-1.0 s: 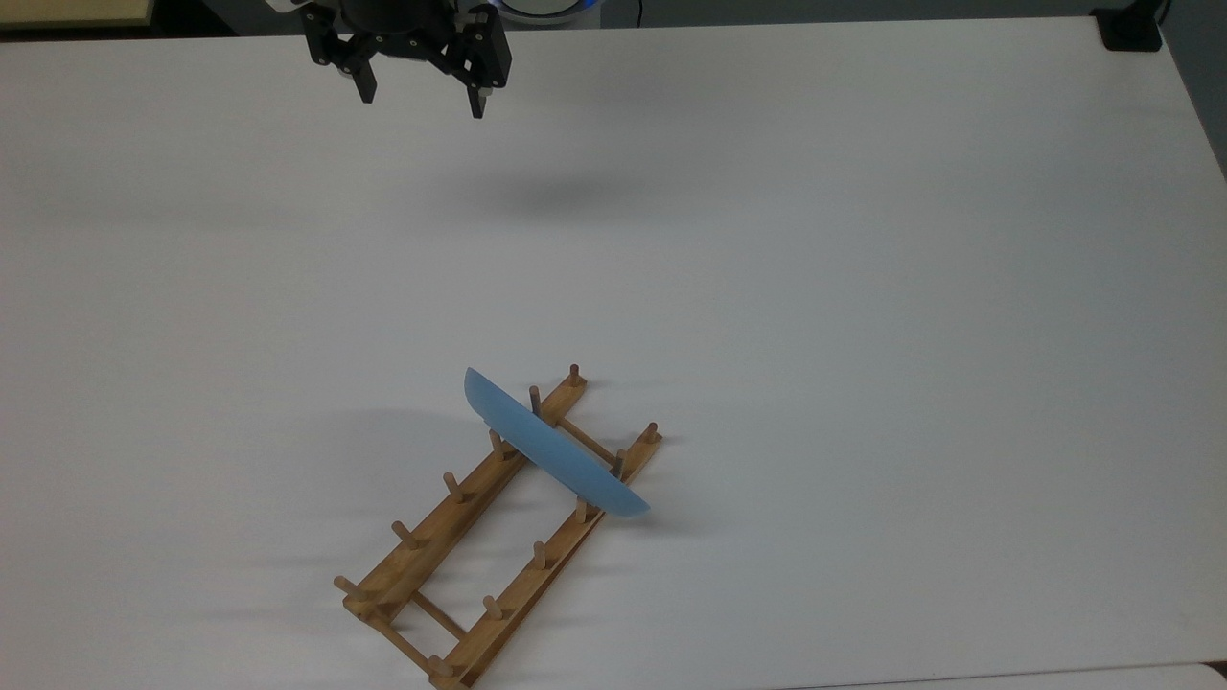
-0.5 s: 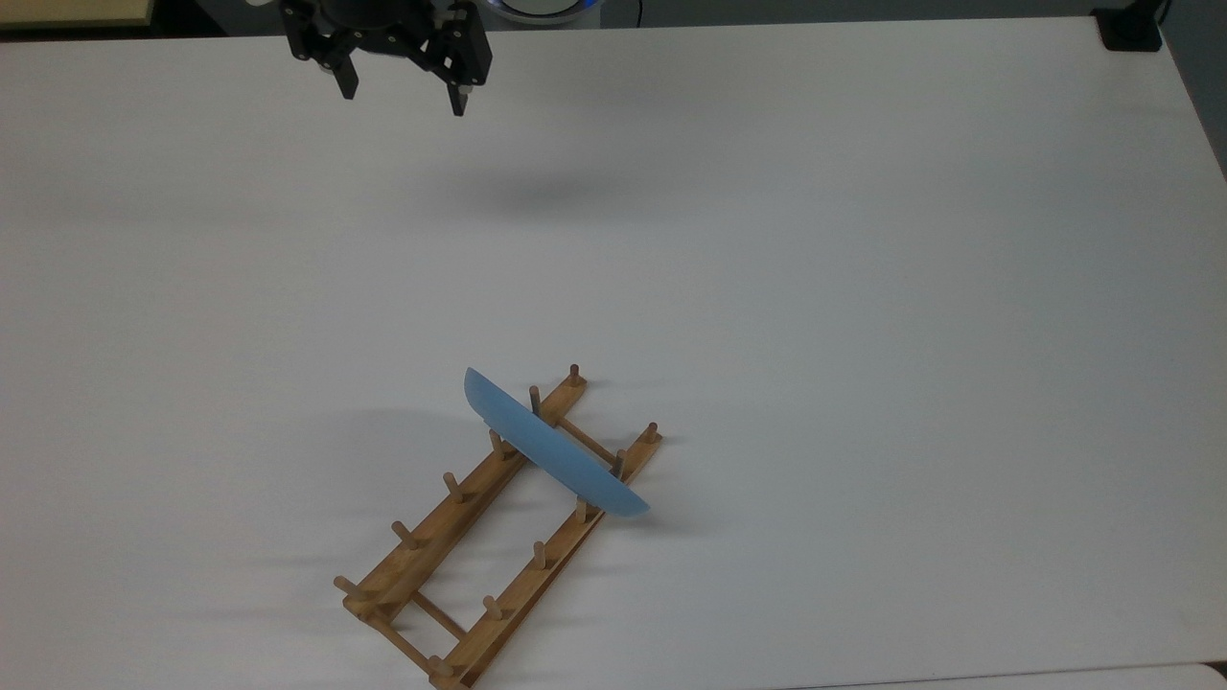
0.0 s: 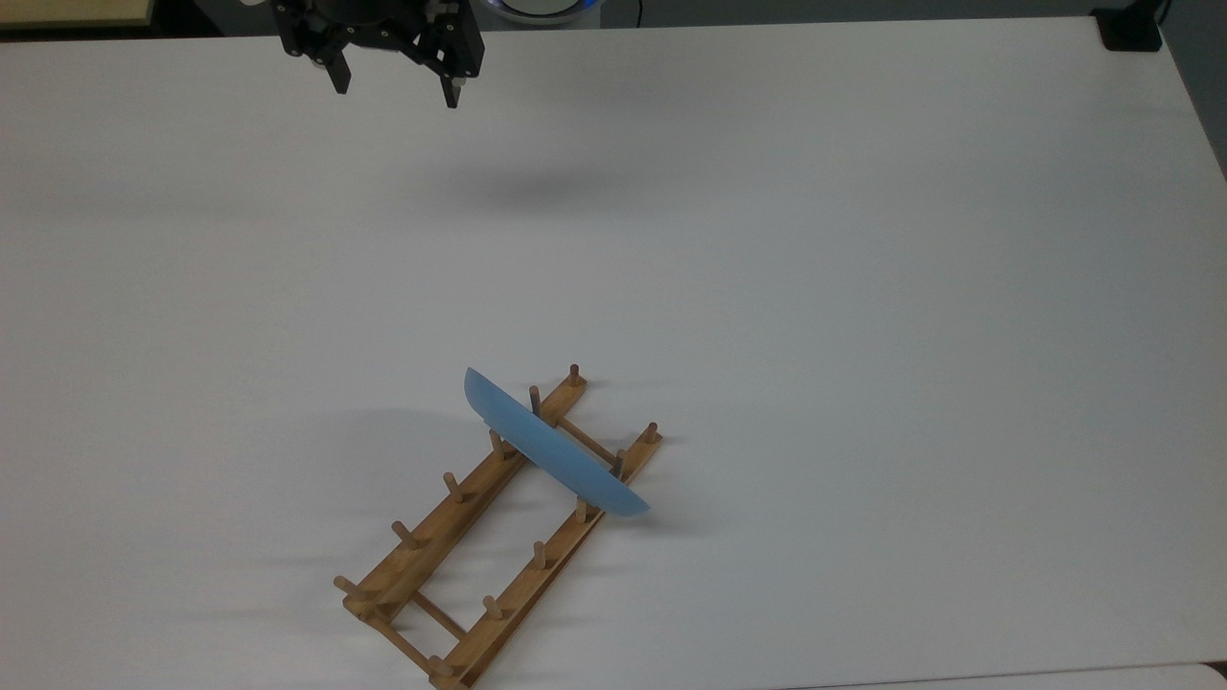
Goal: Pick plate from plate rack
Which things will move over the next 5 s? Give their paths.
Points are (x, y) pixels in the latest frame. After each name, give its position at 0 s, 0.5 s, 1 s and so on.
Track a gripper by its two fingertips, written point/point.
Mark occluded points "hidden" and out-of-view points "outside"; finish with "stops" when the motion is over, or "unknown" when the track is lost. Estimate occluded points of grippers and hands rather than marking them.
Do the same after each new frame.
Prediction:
blue plate: (554, 447) (554, 447) (554, 447) (554, 447) (552, 447) (536, 449) (541, 462) (549, 465) (543, 449) (516, 422) (499, 327)
wooden plate rack: (504, 527) (504, 527) (504, 527) (504, 527) (503, 528) (492, 534) (496, 546) (504, 554) stops
gripper: (352, 87)/(451, 100) (339, 141)/(443, 154) (377, 249)/(494, 258) (417, 364)/(519, 370) (452, 411)/(543, 414) (455, 425)/(495, 426) (472, 430)/(479, 430) (472, 424)/(479, 425) (457, 394)/(465, 395) (407, 356)/(416, 357) (400, 289)/(407, 290)

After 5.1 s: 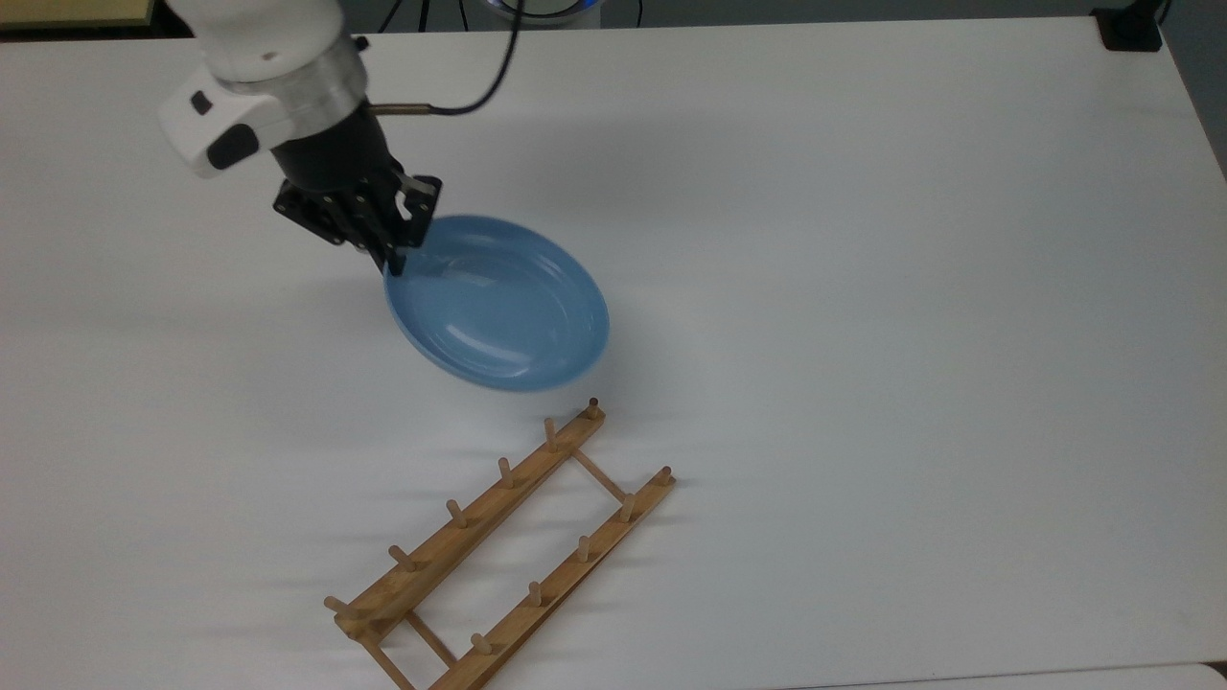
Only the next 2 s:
blue plate: (497, 303) (454, 284) (436, 305) (431, 317) (431, 318)
gripper: (393, 267)/(400, 267) (357, 257)/(362, 257) (350, 294)/(357, 294) (305, 287)/(364, 288) (342, 206)/(438, 208)

